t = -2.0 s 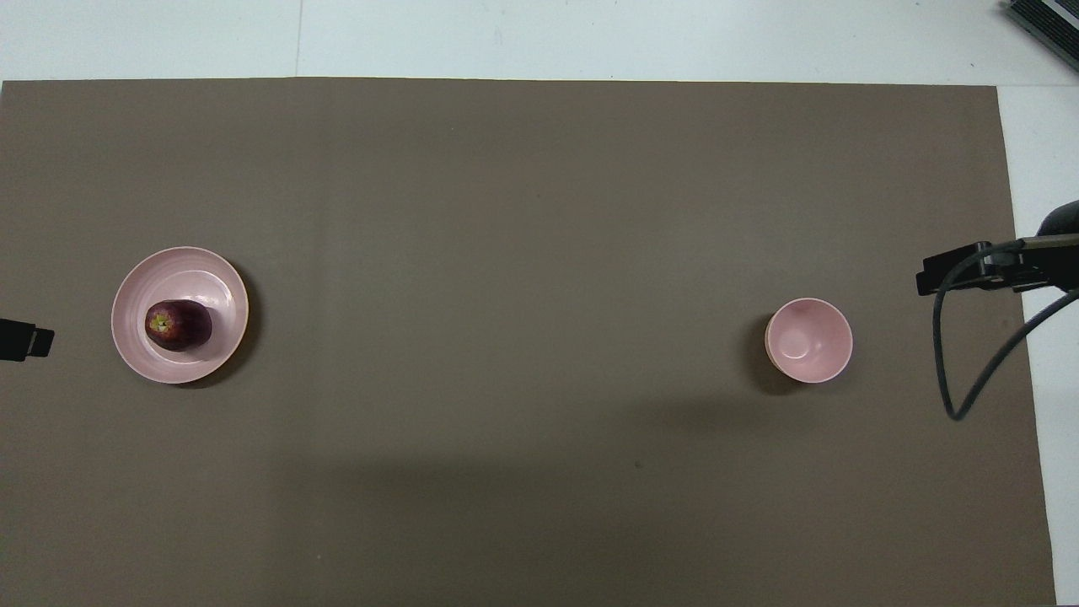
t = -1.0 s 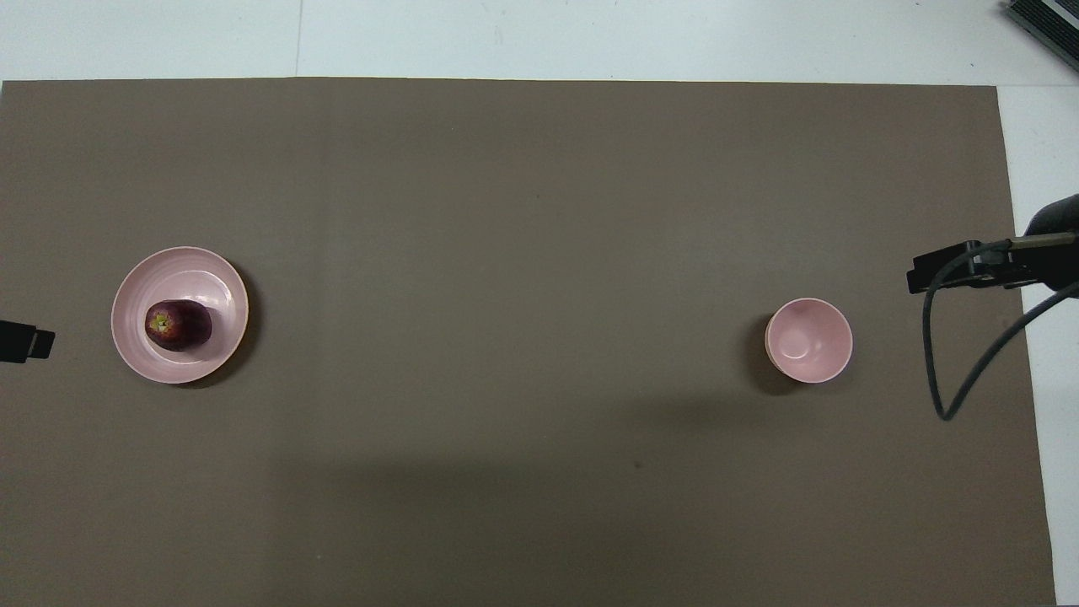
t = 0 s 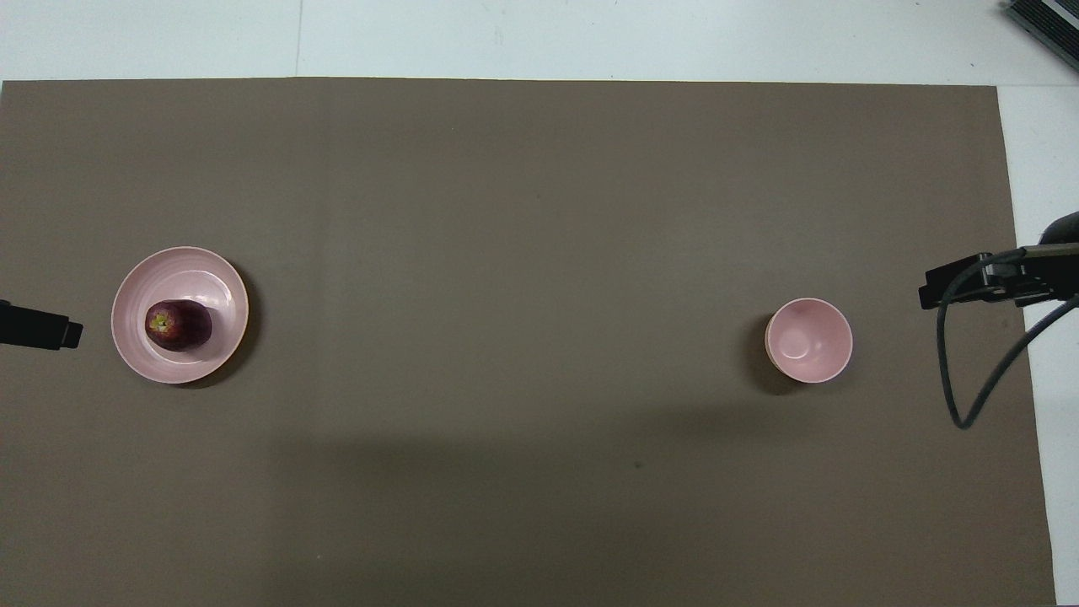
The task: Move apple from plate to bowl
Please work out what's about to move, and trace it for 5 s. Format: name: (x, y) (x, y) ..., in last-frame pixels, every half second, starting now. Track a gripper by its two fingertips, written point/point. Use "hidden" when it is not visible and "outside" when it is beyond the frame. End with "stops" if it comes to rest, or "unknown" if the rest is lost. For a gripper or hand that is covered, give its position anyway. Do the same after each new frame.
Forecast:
dark red apple: (179, 324) (179, 324) (179, 324) (179, 324) (177, 324) (171, 321) (198, 313) (298, 310) (423, 313) (496, 309) (496, 310)
robot's left gripper: (71, 335)/outside (100, 318)/(16, 312) (136, 307)/(61, 304) (183, 307)/(118, 305) (194, 318)/(136, 317) (178, 310)/(137, 309) (228, 297)/(190, 300) (379, 298)/(348, 308) (480, 290)/(450, 307) (497, 287)/(467, 307) (497, 288)/(467, 309)
robot's right gripper: (1015, 296)/(926, 298) (1025, 297)/(936, 297) (1025, 297)/(936, 297) (1018, 302)/(930, 303) (1017, 305)/(928, 307) (1000, 305)/(912, 309) (937, 344)/(860, 346) (801, 370)/(731, 364) (685, 378)/(627, 344) (598, 377)/(557, 309) (555, 364)/(534, 285)

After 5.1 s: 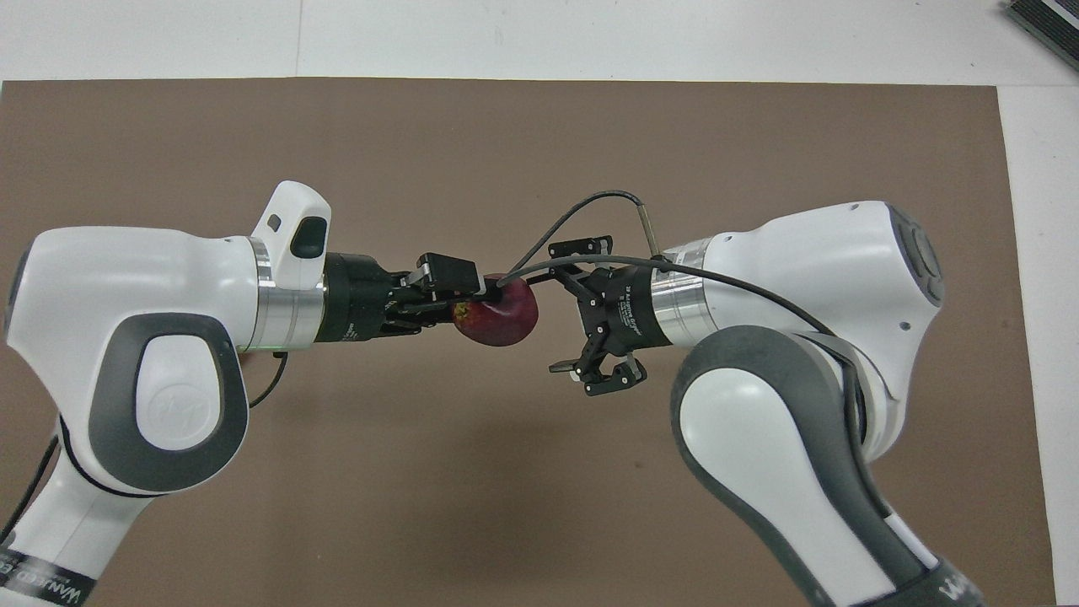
dark red apple: (496, 310) (499, 314) (500, 316) (503, 320) (513, 320) (577, 309) (697, 302) (753, 306) (814, 317) (809, 341) (809, 344)
robot's left gripper: (500, 290)/(471, 311) (505, 297)/(474, 317) (505, 300)/(473, 320) (506, 301)/(473, 320) (500, 300)/(446, 321) (454, 300)/(389, 310) (355, 287)/(280, 287) (242, 264)/(155, 256) (206, 275)/(116, 262) (196, 291)/(105, 278) (163, 287)/(67, 275)
robot's right gripper: (554, 358)/(537, 278) (542, 348)/(528, 269) (513, 357)/(498, 287) (512, 353)/(498, 290) (526, 349)/(511, 292) (621, 324)/(594, 272) (729, 311)/(686, 279) (829, 304)/(780, 296) (843, 335)/(796, 334) (844, 336)/(786, 334) (897, 292)/(825, 290)

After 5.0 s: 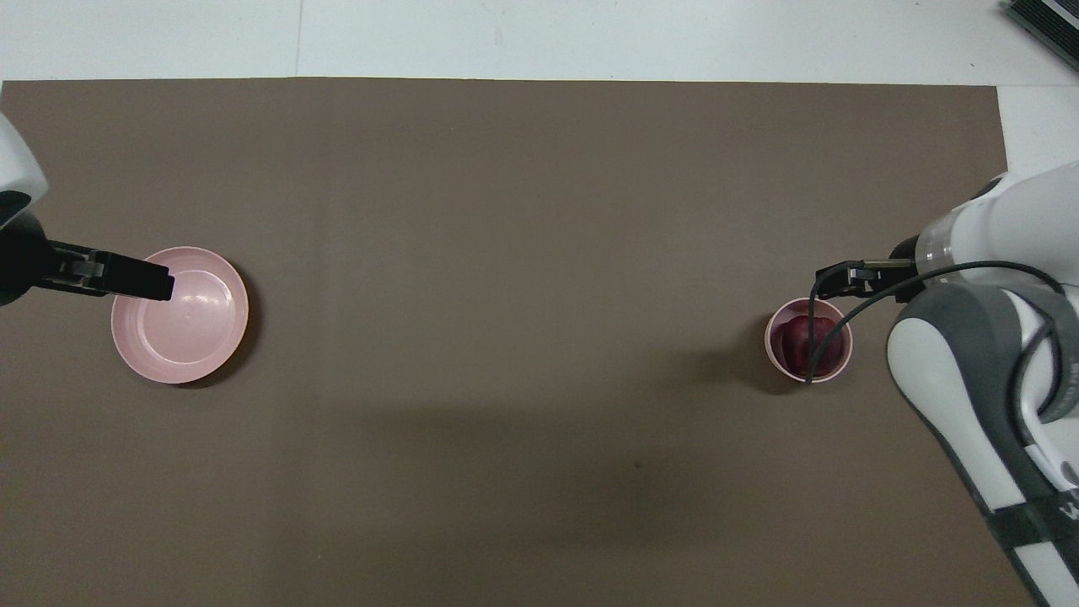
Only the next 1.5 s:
robot's left gripper: (163, 287)/(68, 275) (138, 275)/(37, 263) (129, 282)/(27, 270) (123, 284)/(20, 273)
robot's right gripper: (896, 293)/(824, 290) (970, 279)/(885, 276) (999, 279)/(909, 275) (1011, 274)/(918, 269)

